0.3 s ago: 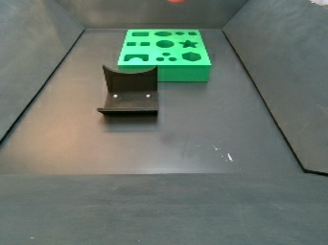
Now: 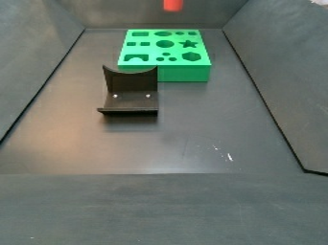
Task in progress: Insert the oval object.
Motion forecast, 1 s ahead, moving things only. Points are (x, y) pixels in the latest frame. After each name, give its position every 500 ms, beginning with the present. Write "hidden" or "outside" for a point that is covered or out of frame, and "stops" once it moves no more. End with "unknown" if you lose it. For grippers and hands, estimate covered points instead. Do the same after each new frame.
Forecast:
red oval peg: (173, 5) (167, 14) (163, 17)

